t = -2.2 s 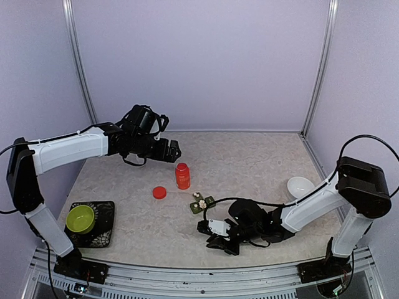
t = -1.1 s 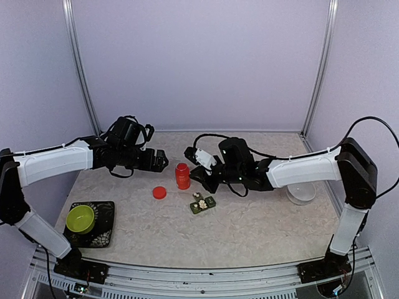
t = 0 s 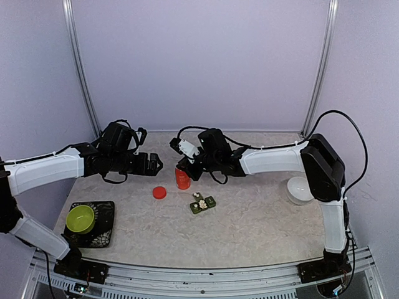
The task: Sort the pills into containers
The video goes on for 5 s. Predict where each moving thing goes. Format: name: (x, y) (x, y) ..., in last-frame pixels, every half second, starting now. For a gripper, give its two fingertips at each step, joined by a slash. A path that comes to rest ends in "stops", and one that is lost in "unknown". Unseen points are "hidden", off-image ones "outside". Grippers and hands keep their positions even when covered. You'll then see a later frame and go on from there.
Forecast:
robot's left gripper: (139, 164)/(162, 165) (139, 164)/(162, 165) (140, 165)/(163, 166) (145, 167)/(167, 169) (145, 168)/(168, 169) (145, 169)/(167, 171) stops
robot's right gripper: (178, 167)/(180, 164) (179, 168)/(183, 163) (193, 177)/(197, 171) (197, 202)/(199, 197) (195, 208)/(196, 203) (194, 207)/(195, 203) (194, 207)/(195, 204) (193, 207)/(194, 205) (192, 202)/(192, 201) (181, 158)/(181, 157) (181, 166)/(182, 165)

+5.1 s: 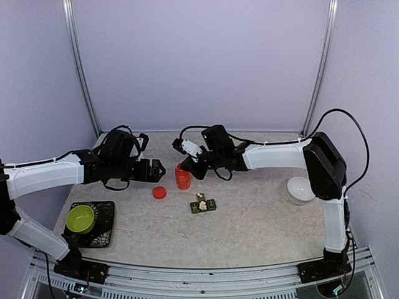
robot's left gripper: (142, 170)/(165, 171) (142, 170)/(165, 171) (141, 172)/(164, 174) (144, 173)/(167, 175) (146, 174)/(168, 176) (146, 175)/(169, 177) stops
robot's right gripper: (181, 168)/(182, 167) (179, 167)/(182, 162) (189, 179)/(192, 173) (196, 188)/(200, 183) (198, 194)/(202, 189) (197, 195)/(201, 190) (196, 196)/(200, 190) (197, 195)/(198, 192) (197, 194)/(198, 193) (196, 185)/(196, 184) (194, 185)/(197, 180)

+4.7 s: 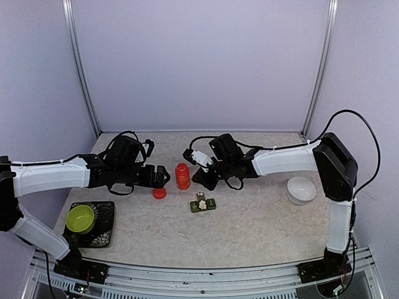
robot's right gripper: (193, 181)/(195, 178) (195, 189)/(199, 183) (195, 195)/(199, 189) (195, 196)/(198, 191) (195, 195)/(196, 194) (193, 187)/(194, 185) (193, 187)/(195, 183) (197, 196)/(199, 192) (199, 196)/(200, 195) (202, 190)/(202, 189) (202, 189)/(205, 183)

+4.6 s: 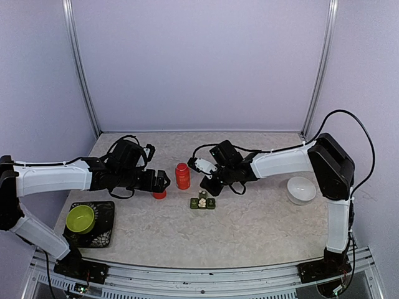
green pill organizer: (203, 201) (203, 201) (203, 201) (202, 201) (202, 200) (206, 191) (204, 161) (199, 150) (192, 154) (186, 157) (185, 160)
robot's right gripper: (202, 186)/(202, 185) (205, 197)/(210, 187) (208, 208)/(213, 192) (209, 209)/(211, 198) (207, 208)/(209, 199) (213, 198)/(217, 189) (212, 170)/(218, 163) (203, 156)/(210, 149) (195, 163)/(201, 155) (190, 166)/(196, 157) (189, 167)/(195, 158)

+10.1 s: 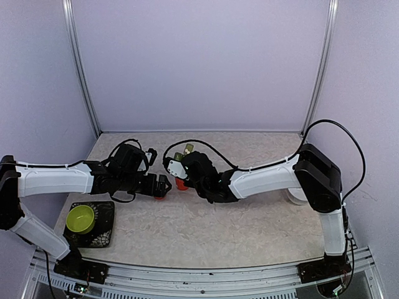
green pill organizer: (185, 156) (184, 155) (185, 155) (185, 154) (184, 154) (182, 155) (187, 158) (196, 163) (199, 174) (198, 186) (187, 193)
robot's left gripper: (149, 184)/(171, 187) (149, 184)/(171, 187) (149, 184)/(171, 187) (148, 184)/(170, 187) (148, 184)/(170, 187) (148, 184)/(170, 187) (148, 184)/(170, 187) (148, 183)/(170, 186) (148, 183)/(170, 186) (147, 182)/(170, 185) (147, 172)/(169, 175)
robot's right gripper: (189, 169)/(193, 159) (188, 168)/(193, 158) (189, 168)/(193, 159) (189, 163)/(194, 153) (189, 168)/(193, 159) (186, 167)/(190, 157) (189, 163)/(195, 153) (201, 170)/(207, 160) (207, 188)/(211, 178) (204, 192)/(208, 181) (195, 201)/(197, 190)

